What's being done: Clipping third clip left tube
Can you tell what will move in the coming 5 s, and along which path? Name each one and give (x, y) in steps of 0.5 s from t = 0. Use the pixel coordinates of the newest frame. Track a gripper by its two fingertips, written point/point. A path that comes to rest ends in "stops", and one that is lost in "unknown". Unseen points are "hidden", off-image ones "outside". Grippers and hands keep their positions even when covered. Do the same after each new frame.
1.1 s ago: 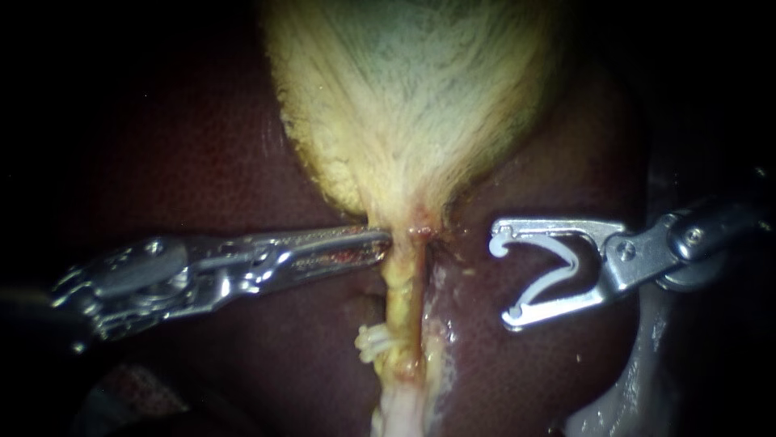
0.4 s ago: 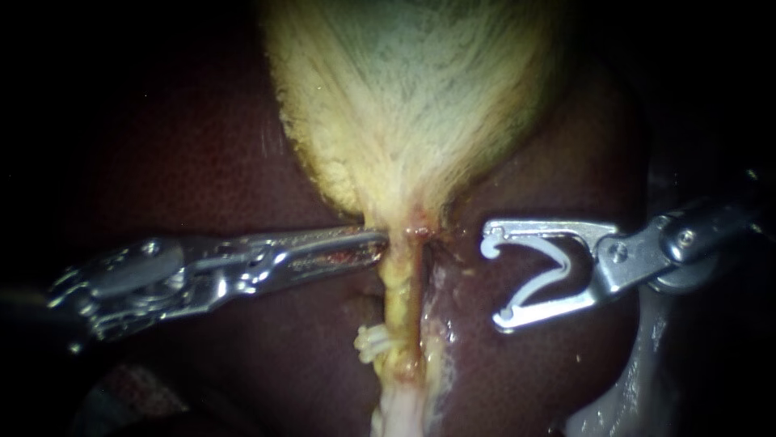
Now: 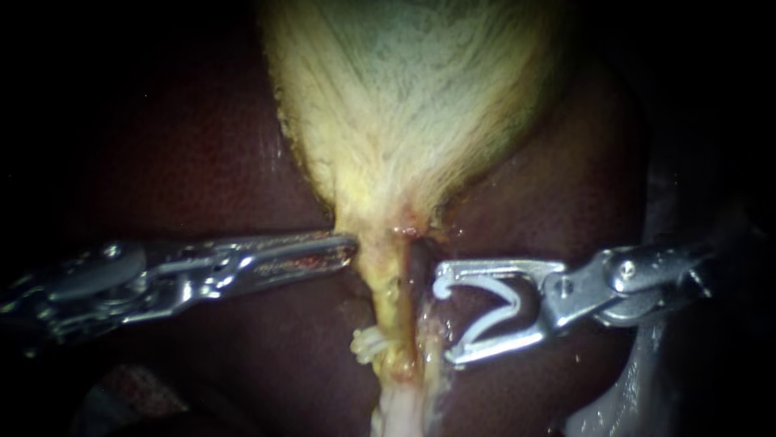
white plastic clip: (478, 311) (433, 316) (407, 310) (407, 310) (386, 322) (369, 340) (359, 347) (361, 331) (363, 314) (360, 305) (358, 301)
yellow tissue tube: (386, 300) (366, 301) (360, 302) (360, 303) (363, 305) (363, 307) (360, 308) (362, 304) (365, 299) (361, 299) (358, 299)
left gripper: (356, 240)/(355, 249) (326, 240)/(325, 249) (320, 244)/(319, 252) (322, 248)/(321, 257) (331, 251)/(330, 260) (339, 250)/(338, 259) stops
right gripper: (436, 268)/(447, 359) (395, 274)/(401, 362) (372, 272)/(376, 352) (374, 277)/(378, 353) (367, 288)/(352, 362) (335, 312)/(342, 382) (321, 323)/(331, 391) (325, 305)/(330, 368) (328, 286)/(330, 346) (324, 290)/(322, 324) (320, 295)/(316, 311)

